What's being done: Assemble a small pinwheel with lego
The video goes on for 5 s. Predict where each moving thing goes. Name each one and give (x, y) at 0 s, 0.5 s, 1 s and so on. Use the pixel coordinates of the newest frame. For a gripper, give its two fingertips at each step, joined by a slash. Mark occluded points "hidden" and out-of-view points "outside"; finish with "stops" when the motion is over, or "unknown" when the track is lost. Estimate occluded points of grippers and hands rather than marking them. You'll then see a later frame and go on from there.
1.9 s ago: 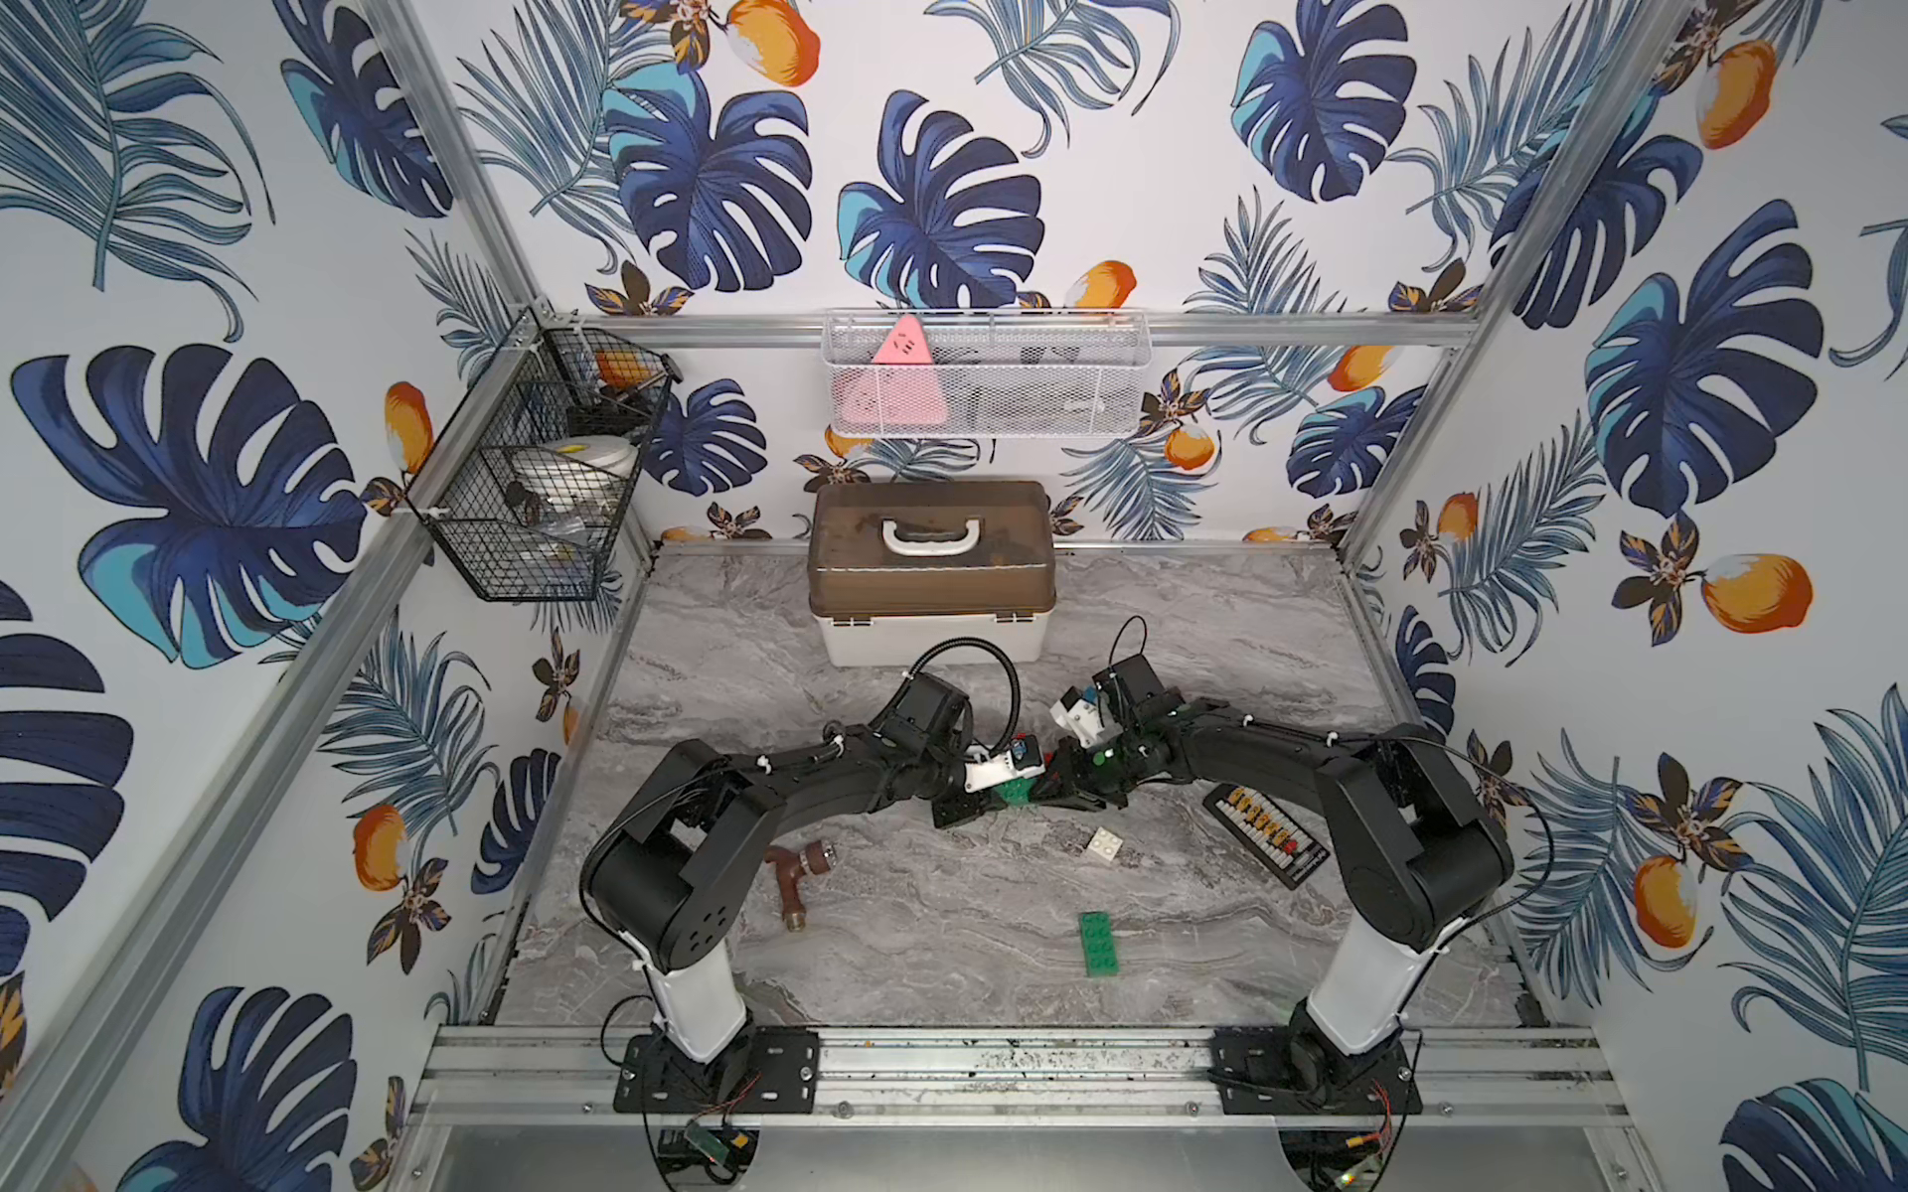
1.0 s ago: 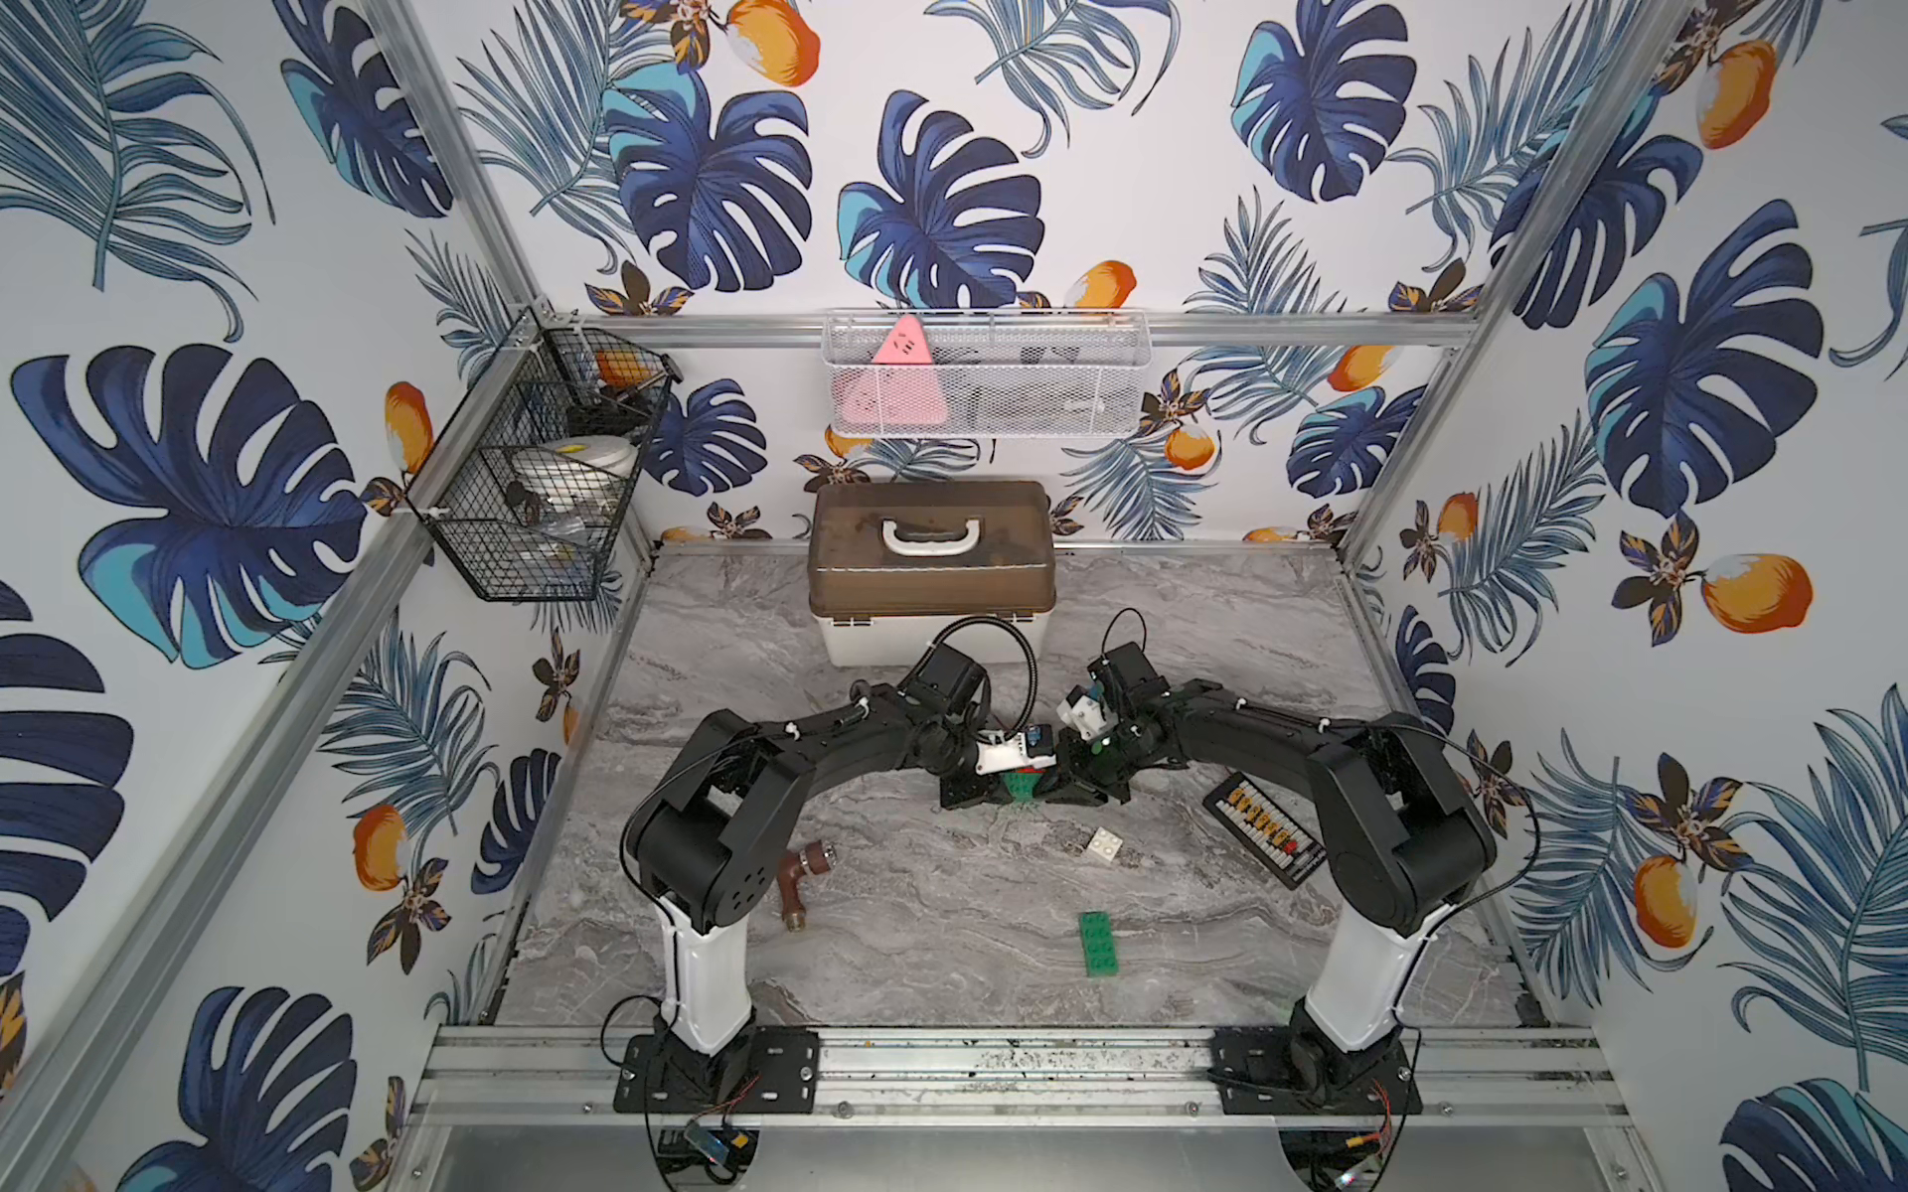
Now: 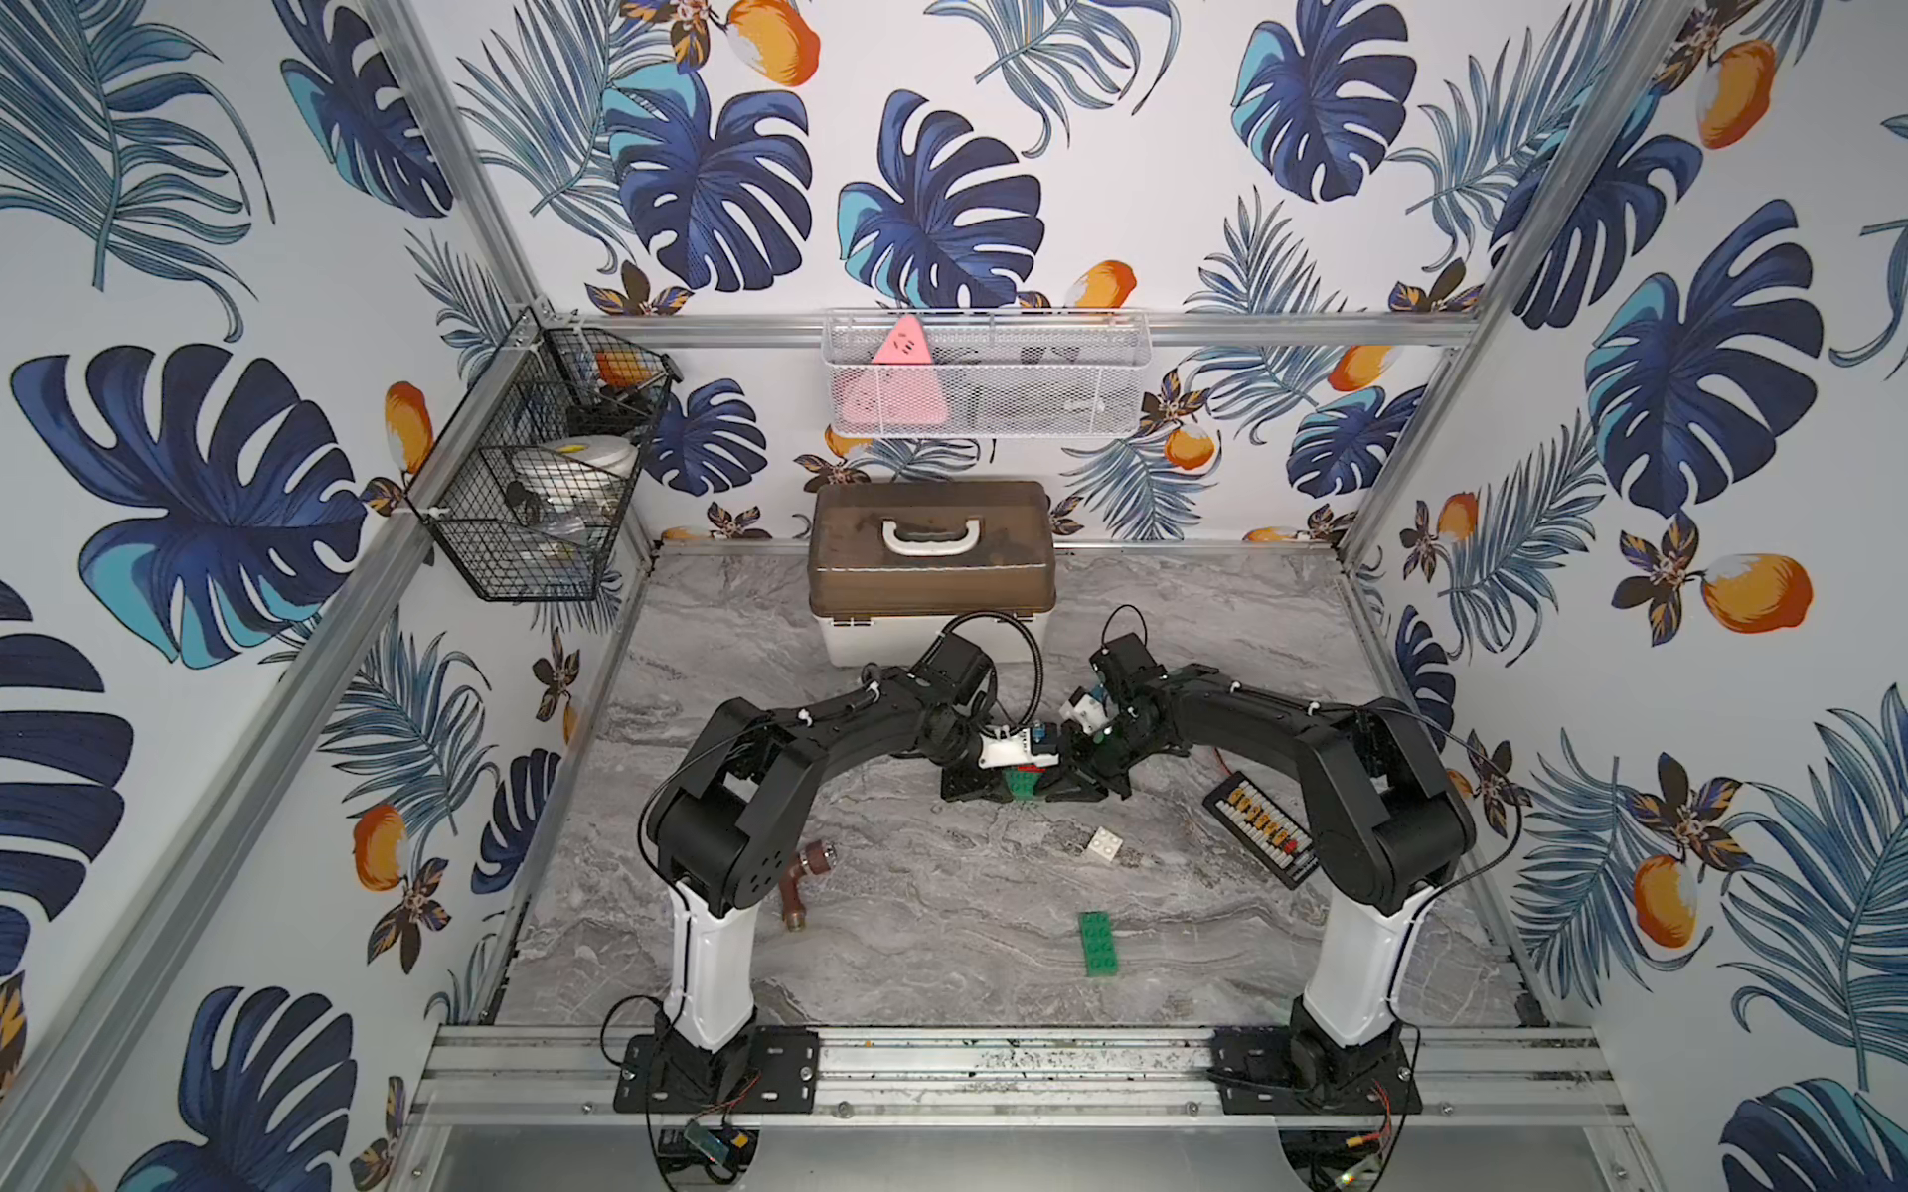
green lego brick: (1097, 942) (1097, 942) (1097, 942) (1097, 942) (1097, 944) (1083, 912) (1067, 882) (1067, 885) hidden hidden hidden
robot's left gripper: (1009, 786)/(1009, 807) (1009, 788)/(1009, 810) (1000, 755)/(1012, 819) (988, 717)/(1038, 750) (984, 732)/(1034, 721) (960, 763)/(1014, 744) (937, 786)/(994, 765) (934, 795)/(991, 773) (938, 796)/(996, 775) (953, 791)/(1010, 774) (979, 773)/(1031, 760)
robot's right gripper: (1034, 793)/(1043, 798) (1033, 793)/(1042, 798) (1031, 765)/(1052, 775) (1068, 810)/(1099, 817) (1073, 926)/(1117, 926) (1066, 908)/(1092, 905) (1032, 830)/(1072, 822) (1042, 897)/(1087, 887) (1062, 911)/(1094, 903) (1066, 872)/(1089, 868) (1063, 805)/(1086, 801)

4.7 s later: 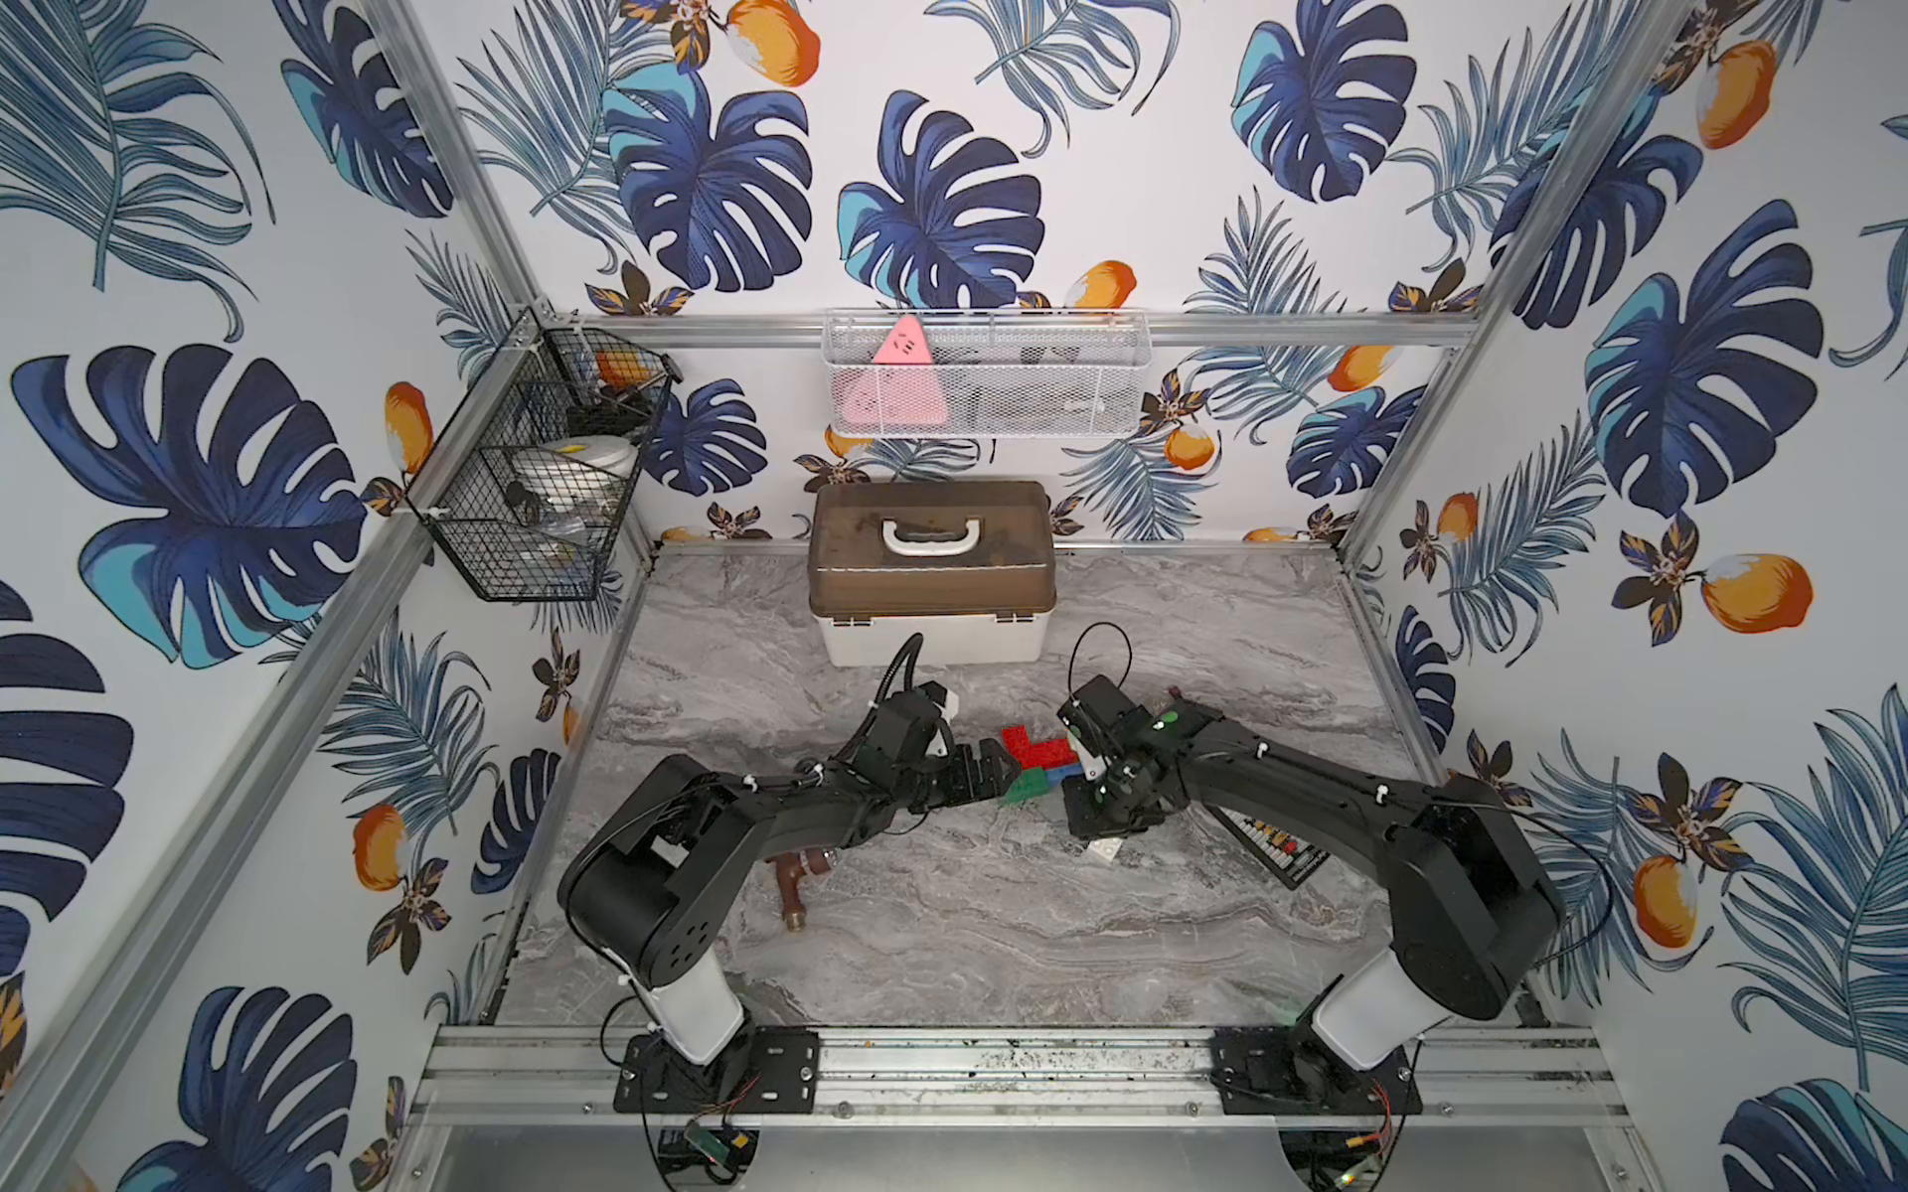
green lego brick: (1026, 784) (1021, 780) (1017, 787) (1017, 834) (1017, 852) (1017, 852) (1017, 852) (1018, 852) (1021, 864) (1031, 870) (1043, 855)
robot's left gripper: (965, 781)/(1020, 768) (984, 768)/(1037, 756) (994, 765)/(1048, 759) (984, 761)/(1039, 755) (977, 760)/(1033, 755) (950, 771)/(1011, 772) (966, 763)/(1014, 795) (998, 803)/(1006, 857) (1004, 840)/(1002, 875) (1020, 831)/(1024, 887) (1005, 829)/(1049, 879)
robot's right gripper: (1074, 829)/(1097, 826) (1058, 803)/(1080, 798) (1057, 809)/(1078, 802) (1056, 803)/(1078, 798) (1056, 806)/(1077, 801) (1089, 846)/(1111, 843) (1106, 892)/(1129, 889) (1119, 917)/(1143, 915) (1152, 881)/(1181, 886) (1143, 872)/(1184, 880) (1135, 850)/(1177, 857)

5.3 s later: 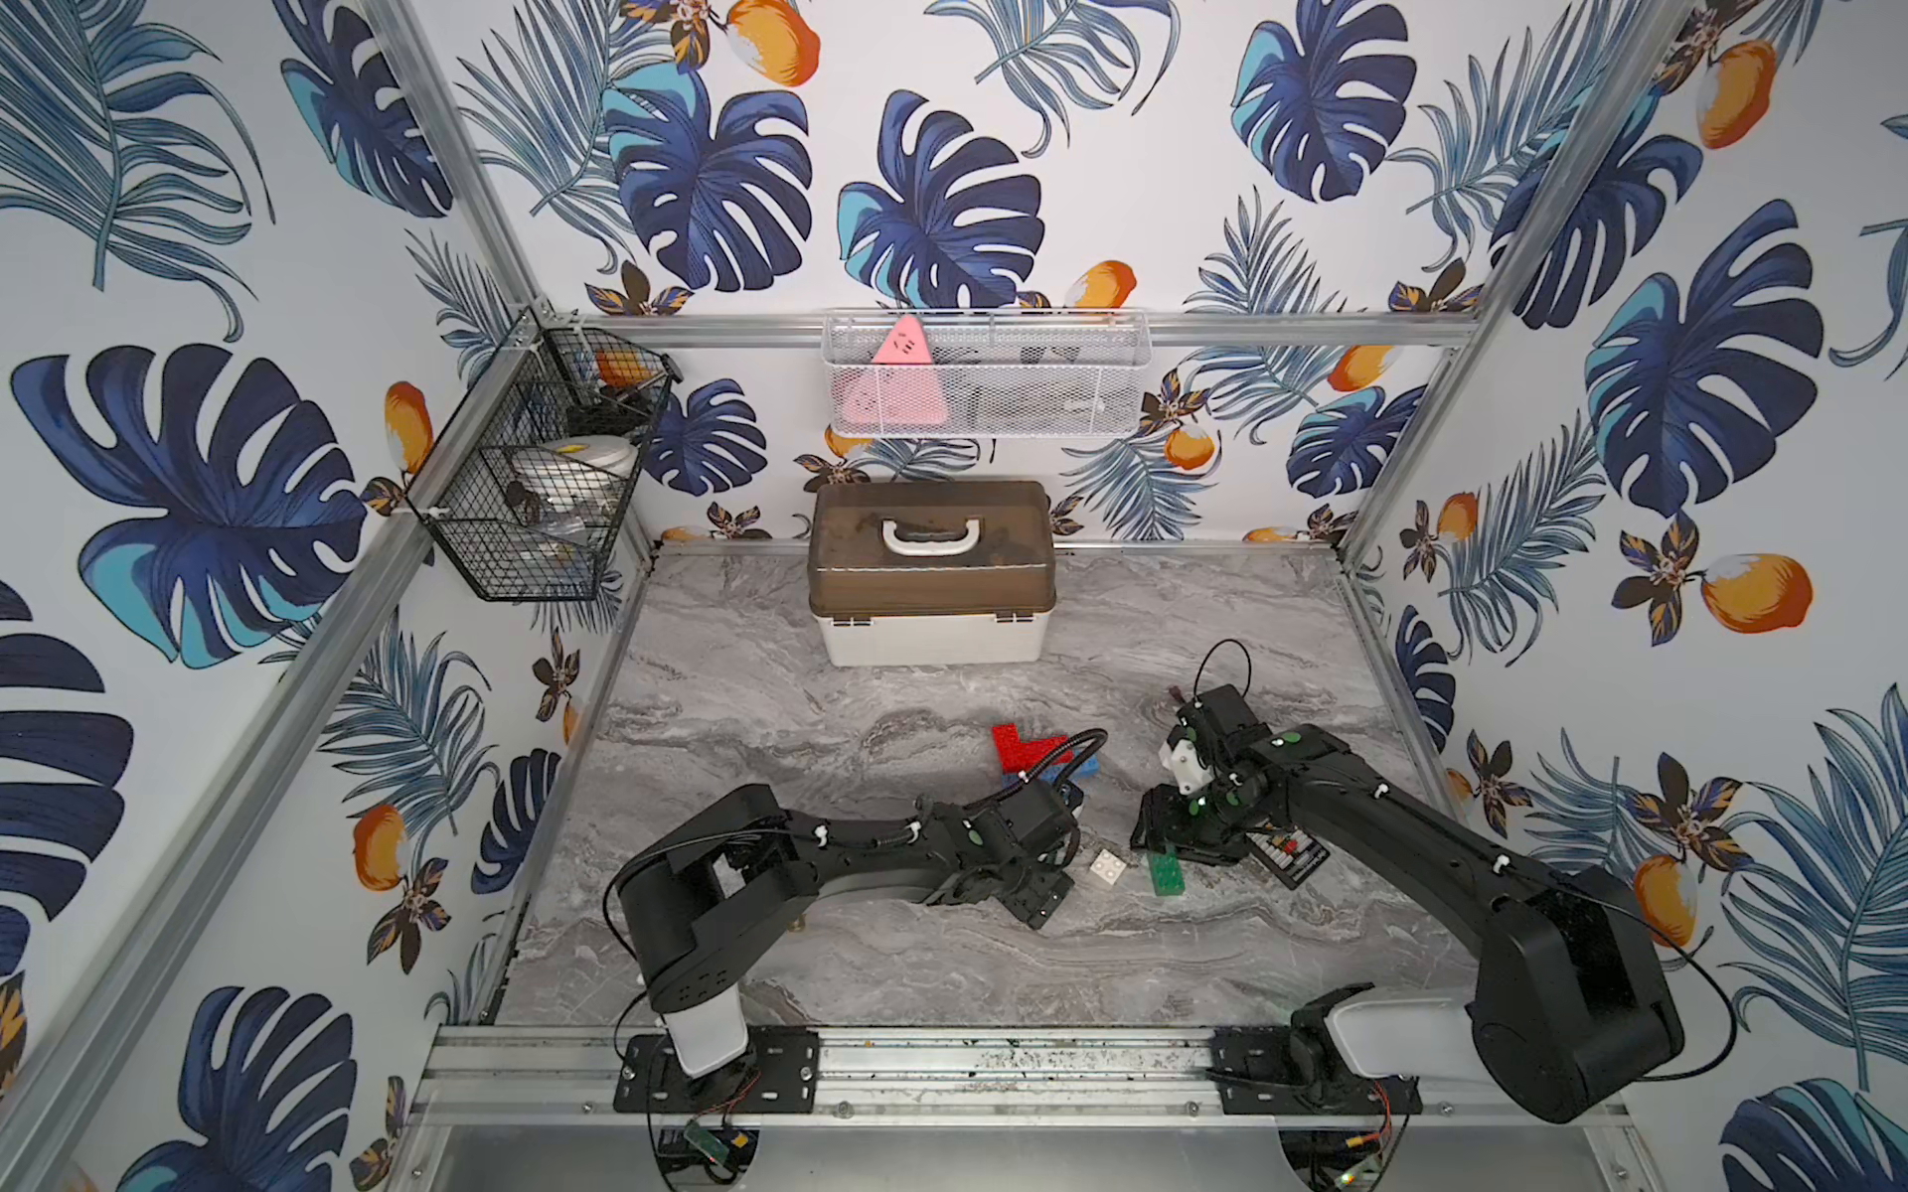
green lego brick: hidden hidden (1054, 836) (1046, 831) (1079, 840) (1131, 819) (1111, 836) (1107, 834) (1109, 834) hidden (1017, 784)
robot's left gripper: (1008, 850)/(1055, 893) (1024, 859)/(1040, 880) (1032, 829)/(1048, 852) (1018, 815)/(1046, 852) (906, 788)/(970, 808) (897, 808)/(964, 822) (896, 816)/(964, 830) (1023, 799)/(1059, 859) (1080, 813)/(1098, 861) (1097, 822)/(1111, 858) (1050, 784)/(1060, 808)
robot's right gripper: (1132, 845)/(1175, 854) (1098, 832)/(1132, 842) (1043, 803)/(1063, 819) (1040, 812)/(1049, 818) (1074, 821)/(1092, 815) (1114, 813)/(1131, 805) (1077, 826)/(1122, 812) (1130, 794)/(1175, 807) (1146, 784)/(1176, 804) (1154, 775)/(1179, 797) (1102, 787)/(1124, 799)

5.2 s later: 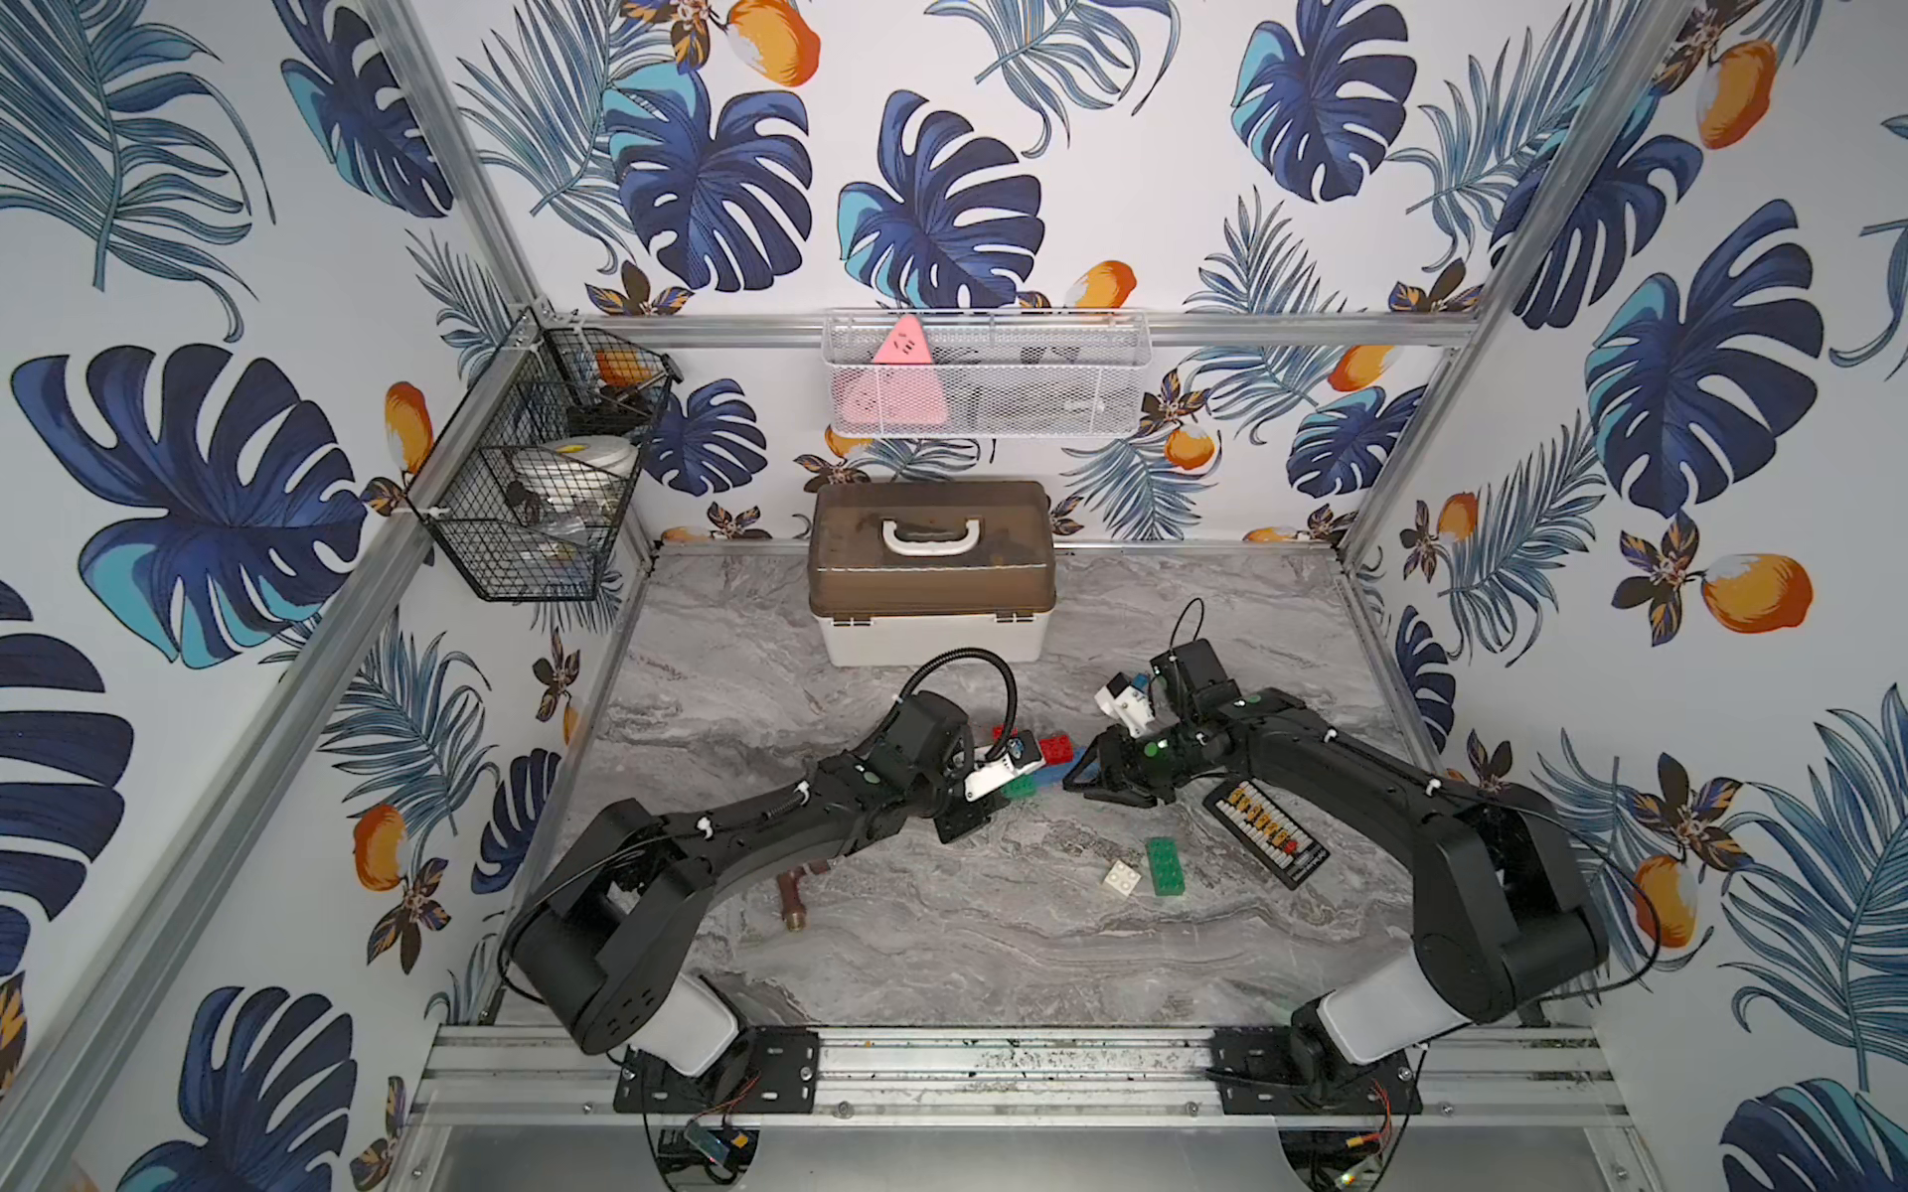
green lego brick: (1017, 784) (1011, 784) (1011, 775) (1009, 774) (1006, 767) (1008, 761) (1002, 758) stops
robot's left gripper: (998, 779)/(1007, 803) (992, 777)/(998, 801) (999, 762)/(1005, 785) (999, 764)/(1004, 787) (1004, 762)/(1006, 785) (1005, 757)/(1005, 778) (1004, 756)/(1004, 778) (994, 748)/(994, 769) (982, 743)/(983, 765) (979, 731)/(981, 753) (956, 762)/(960, 784)
robot's right gripper: (1064, 784)/(1083, 793) (1031, 772)/(1046, 778) (1025, 768)/(1037, 772) (1023, 777)/(1033, 780) (1024, 777)/(1034, 781) (1025, 773)/(1035, 778) (1023, 772)/(1033, 777) (1016, 764)/(1026, 769) (1004, 757)/(1013, 762) (1044, 780)/(1055, 787) (1051, 762)/(1062, 770)

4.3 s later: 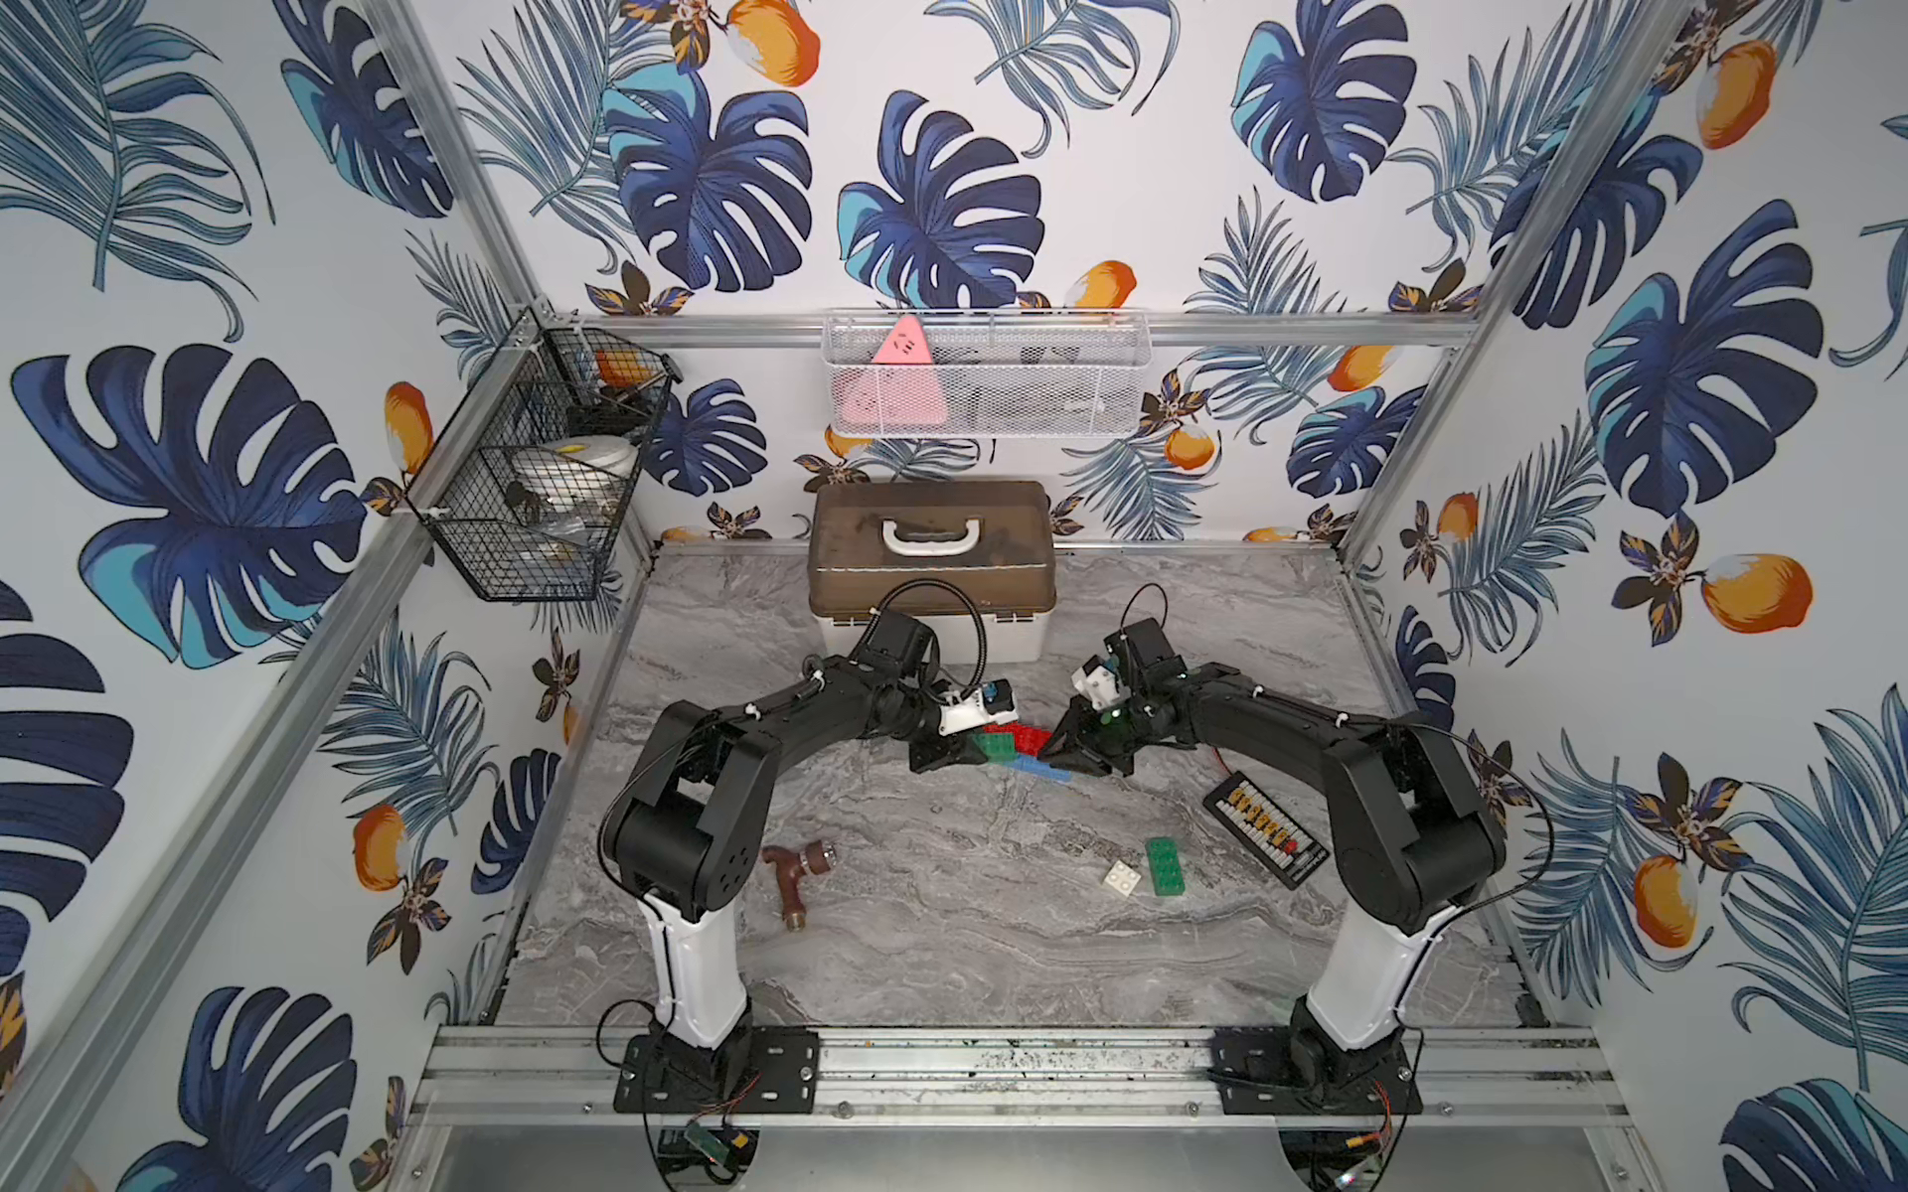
robot's left gripper: (982, 737)/(984, 759) (963, 747)/(966, 770) (965, 768)/(971, 790) (973, 775)/(981, 797) (983, 766)/(993, 787) (987, 764)/(998, 784) (993, 761)/(1004, 781) (986, 766)/(999, 785) (989, 762)/(1004, 780) (997, 759)/(1018, 789) (963, 714)/(1019, 752)
robot's right gripper: (1037, 757)/(1048, 764) (1045, 781)/(1056, 789) (1050, 756)/(1060, 763) (1015, 768)/(1025, 774) (1007, 761)/(1018, 767) (1010, 765)/(1020, 771) (1014, 762)/(1025, 767) (1011, 761)/(1022, 768) (1013, 774)/(1025, 781) (1028, 751)/(1039, 760) (1078, 774)/(1099, 785)

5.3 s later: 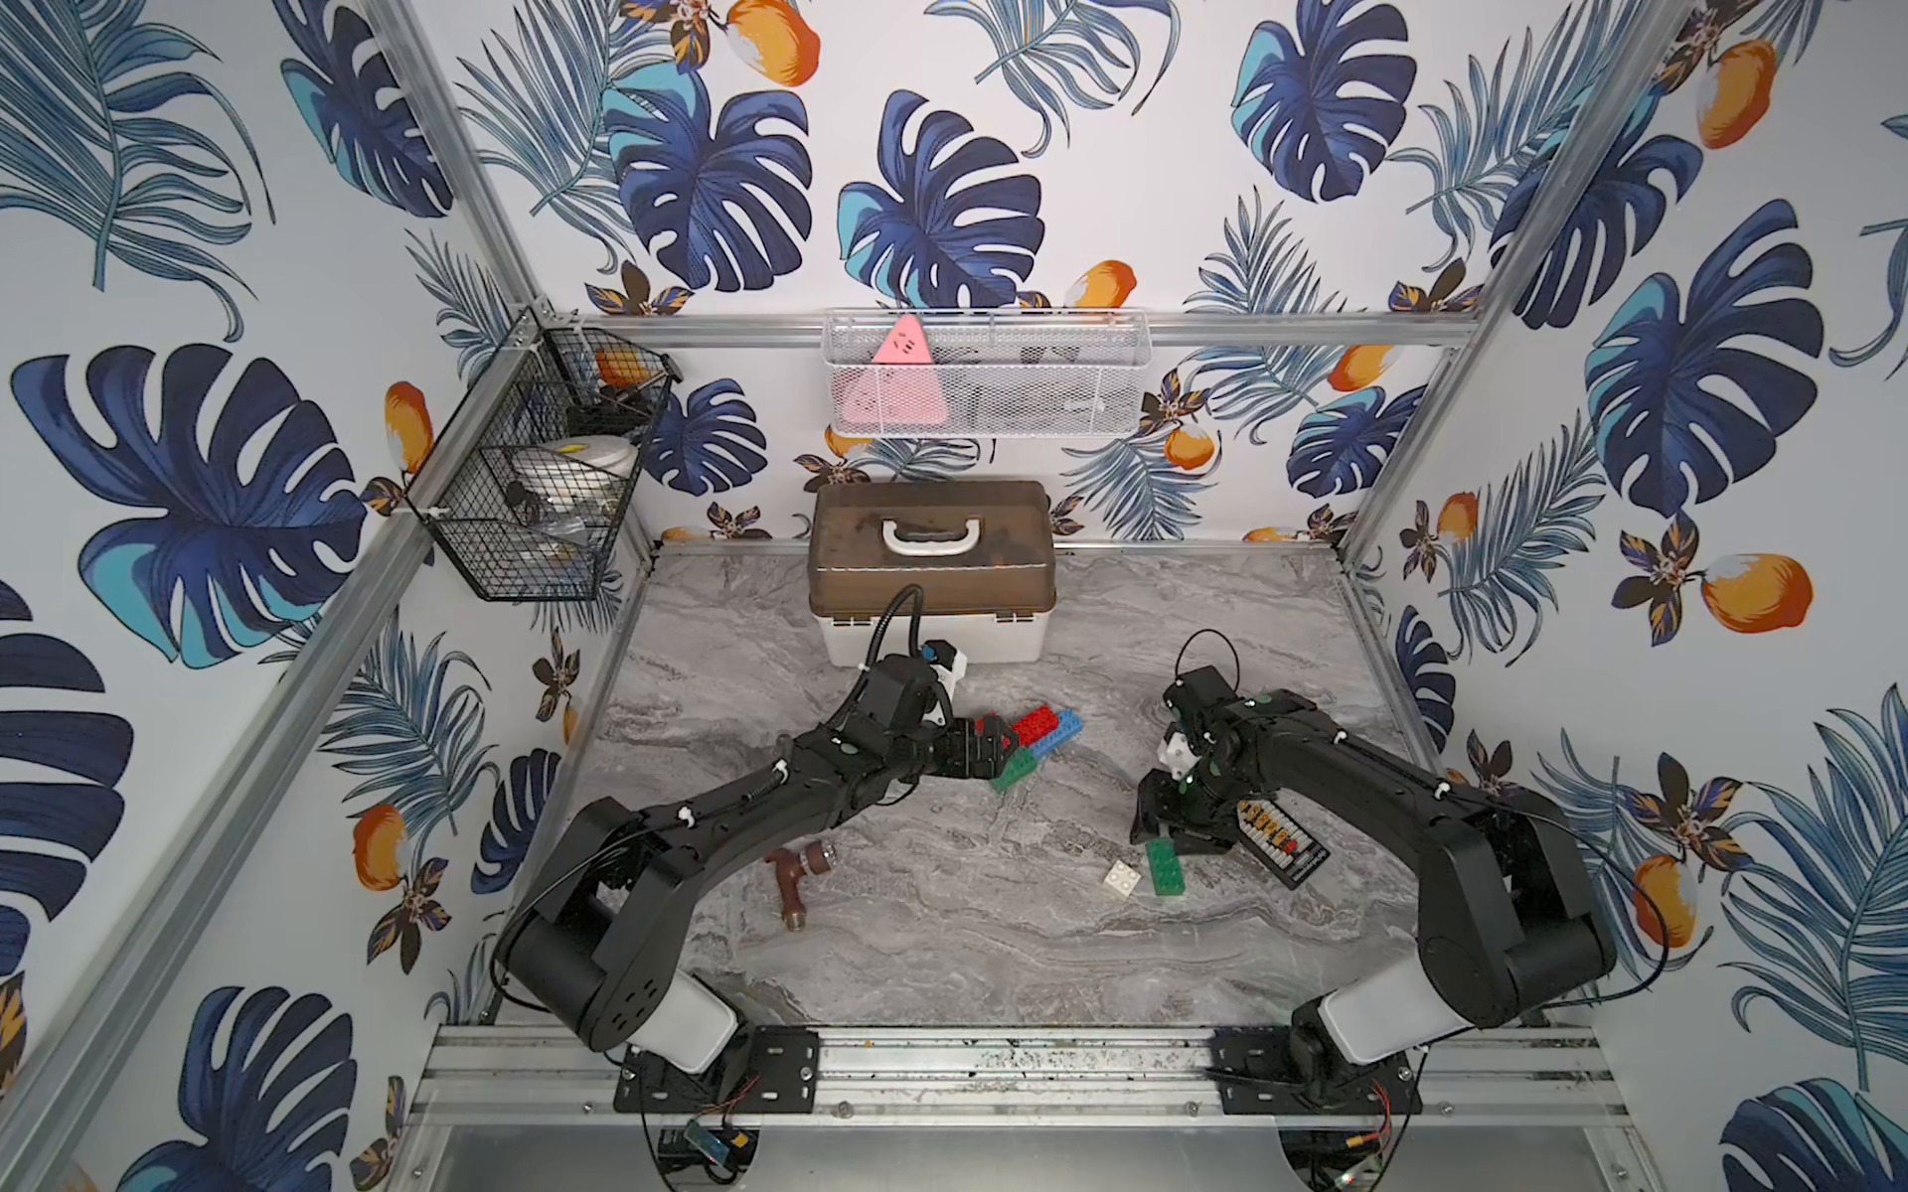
green lego brick: (1163, 864) (1129, 844) (1108, 830) hidden hidden hidden hidden hidden hidden hidden hidden
robot's right gripper: (1132, 839)/(1173, 850) (1140, 871)/(1166, 874) (1086, 824)/(1122, 821) (1092, 848)/(1124, 845) (1082, 811)/(1105, 808) (1061, 770)/(1083, 764) (1050, 780)/(1070, 772) stops

